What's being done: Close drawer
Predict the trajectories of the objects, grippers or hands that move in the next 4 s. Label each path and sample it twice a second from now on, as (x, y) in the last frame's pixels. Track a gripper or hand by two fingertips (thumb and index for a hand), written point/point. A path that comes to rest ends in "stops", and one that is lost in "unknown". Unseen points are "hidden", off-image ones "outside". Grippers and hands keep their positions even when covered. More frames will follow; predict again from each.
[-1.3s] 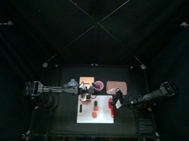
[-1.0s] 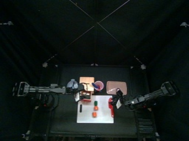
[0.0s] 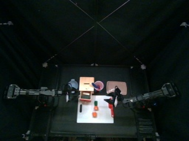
wooden drawer with red front: (86, 97) (86, 97) (86, 97) (86, 97) (86, 97) (86, 96) (86, 96) (86, 95) (86, 91)
purple device with white tag: hidden hidden hidden hidden (69, 137) (73, 136) stops
left gripper: (80, 96)/(80, 91) (80, 95)/(80, 90) (82, 89)/(81, 85) (83, 83)/(82, 81) (84, 80)/(84, 80) (85, 81)/(87, 81) stops
right gripper: (104, 100)/(106, 95) (101, 101)/(103, 97) (100, 103)/(101, 101) (97, 106)/(98, 105) (92, 109)/(92, 108) (87, 109)/(88, 108) (86, 106)/(87, 105) (85, 102)/(86, 101) (85, 98)/(86, 97)
human hand: outside outside outside outside (65, 137)/(63, 140) (69, 134)/(66, 138) stops

